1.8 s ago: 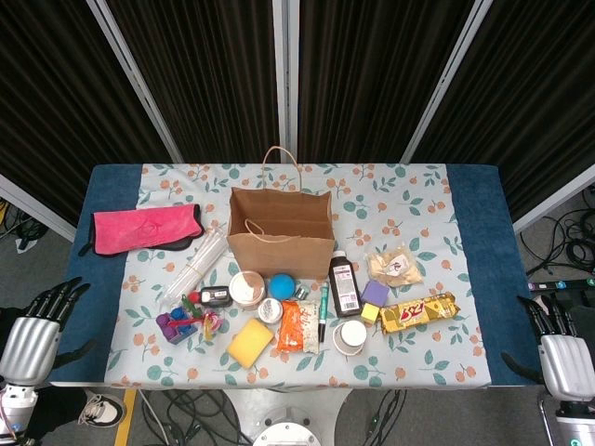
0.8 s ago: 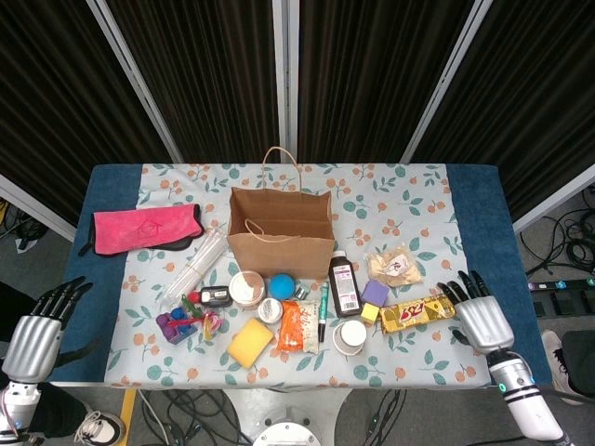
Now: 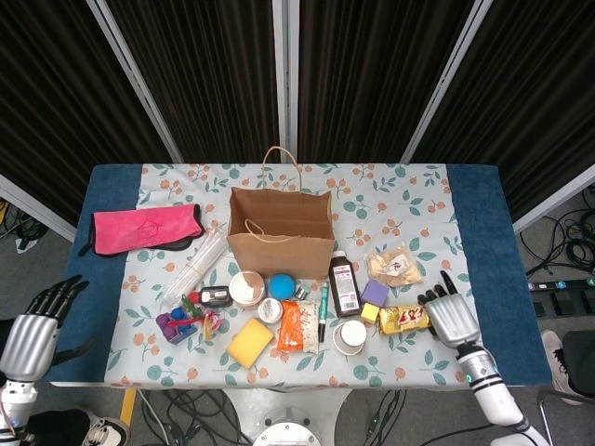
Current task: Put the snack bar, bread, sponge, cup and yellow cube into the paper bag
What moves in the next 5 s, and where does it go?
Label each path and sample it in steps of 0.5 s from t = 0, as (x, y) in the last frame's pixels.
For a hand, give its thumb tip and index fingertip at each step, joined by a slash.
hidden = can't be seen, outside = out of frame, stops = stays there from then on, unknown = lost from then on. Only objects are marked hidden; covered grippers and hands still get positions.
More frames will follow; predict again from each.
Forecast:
gold-wrapped snack bar: (418, 316) (441, 271) (406, 217) (337, 195) (301, 199) hidden hidden hidden hidden hidden hidden
left robot hand: (96, 338)/(89, 282) (98, 342)/(90, 284) (95, 339)/(86, 281) (93, 331)/(81, 273) (89, 326)/(75, 267) (86, 323)/(70, 263) (88, 322)/(71, 263) (94, 325)/(81, 265) (101, 325)/(88, 268) stops
right robot hand: (430, 327)/(419, 299) (457, 287)/(452, 252) (420, 234)/(411, 197) (351, 208)/(330, 175) (320, 209)/(296, 179) (316, 215)/(291, 176) (319, 217)/(276, 172) (369, 223)/(354, 166) (409, 265)/(401, 211) (406, 280)/(395, 233) (400, 280)/(390, 242)

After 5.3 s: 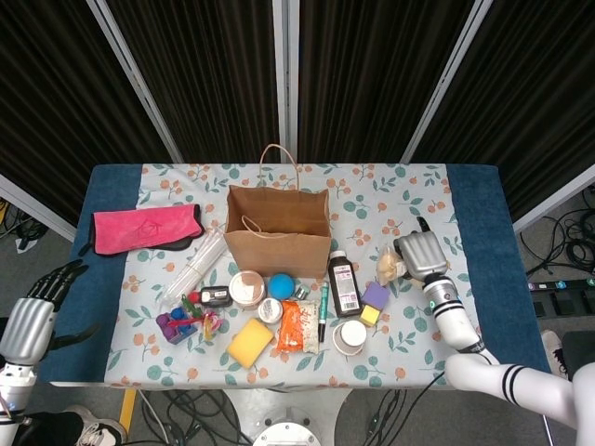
bread in clear wrapper: (393, 264) (351, 225) (290, 194) (271, 198) hidden hidden hidden hidden hidden hidden hidden
purple sponge block: (376, 295) hidden hidden (376, 295) (376, 295) (376, 295) (376, 295) (376, 296) (376, 296) (376, 273) (338, 215)
left robot hand: (100, 324)/(88, 267) (98, 325)/(85, 266) (92, 322)/(78, 264) (90, 322)/(76, 264) (91, 323)/(78, 264) (97, 323)/(85, 265) (100, 326)/(89, 268) (98, 324)/(87, 266) stops
right robot hand: (403, 274)/(395, 246) (366, 236)/(358, 202) (309, 208)/(298, 168) (294, 221)/(279, 169) (312, 228)/(294, 167) (384, 244)/(372, 192) (401, 292)/(380, 251) (393, 306)/(371, 272) (382, 309)/(363, 280) (385, 287)/(368, 256) (348, 232)/(333, 195)

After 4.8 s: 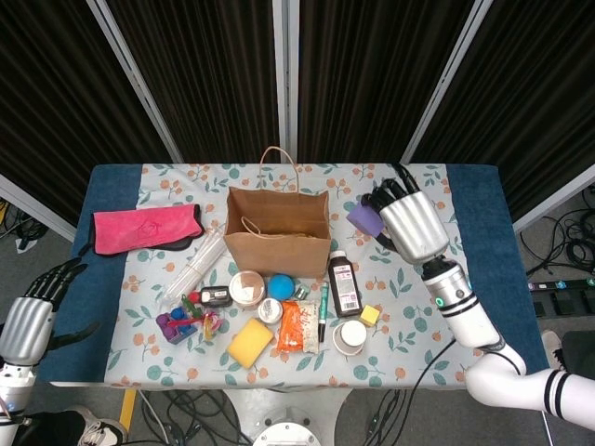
purple sponge block: (366, 218) (295, 209) (300, 233) (311, 237) (317, 239) (317, 239) (317, 239) (317, 239) (317, 239) hidden hidden
white paper cup: (350, 337) (350, 337) (350, 337) (350, 337) (350, 337) (350, 337) (350, 337) (347, 334) (340, 263) (306, 213) (286, 218)
left robot hand: (99, 322)/(87, 266) (93, 319)/(81, 261) (93, 318)/(80, 260) (99, 321)/(87, 264) (100, 323)/(89, 266) (95, 322)/(82, 264) (92, 320)/(77, 263) (91, 321)/(78, 264) (95, 322)/(81, 265) (91, 318)/(76, 260) (88, 318)/(73, 259)
right robot hand: (376, 236)/(363, 200) (306, 227)/(288, 188) (307, 225)/(281, 159) (370, 275)/(349, 212) (394, 330)/(372, 273) (368, 353)/(345, 302) (361, 353)/(342, 310) (356, 348)/(341, 310) (353, 288)/(341, 246) (315, 239)/(305, 197) (298, 240)/(284, 198)

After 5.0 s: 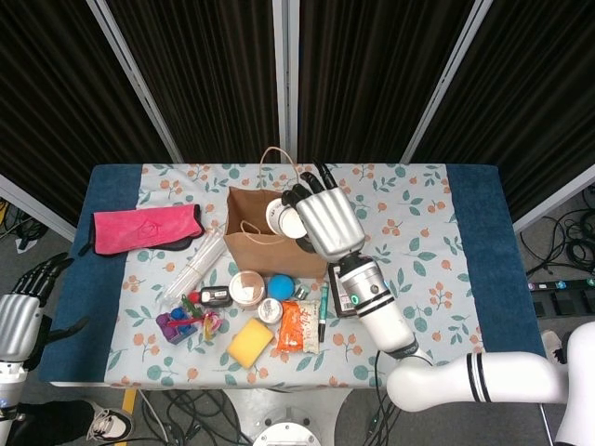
white paper cup: (286, 218) (299, 227) stops
yellow cube: hidden (370, 316) (370, 316) (370, 316) (370, 316) (370, 316) (370, 316) (372, 312) (383, 293) (353, 227) (306, 224)
left robot hand: (88, 318)/(73, 259) (92, 319)/(77, 260) (99, 322)/(87, 264) (101, 327)/(90, 269) (95, 327)/(82, 270) (92, 327)/(78, 269) (90, 326)/(77, 268) (90, 324)/(77, 267) (92, 326)/(79, 268) (89, 321)/(74, 263) (85, 314)/(70, 255)
right robot hand: (298, 240)/(284, 198) (303, 231)/(286, 177) (385, 275)/(373, 224) (399, 321)/(391, 276) (382, 328)/(385, 288) (368, 329)/(375, 291) (361, 325)/(368, 293) (364, 318)/(367, 296) (377, 299)/(378, 280) (346, 236)/(345, 214) (297, 225)/(297, 188)

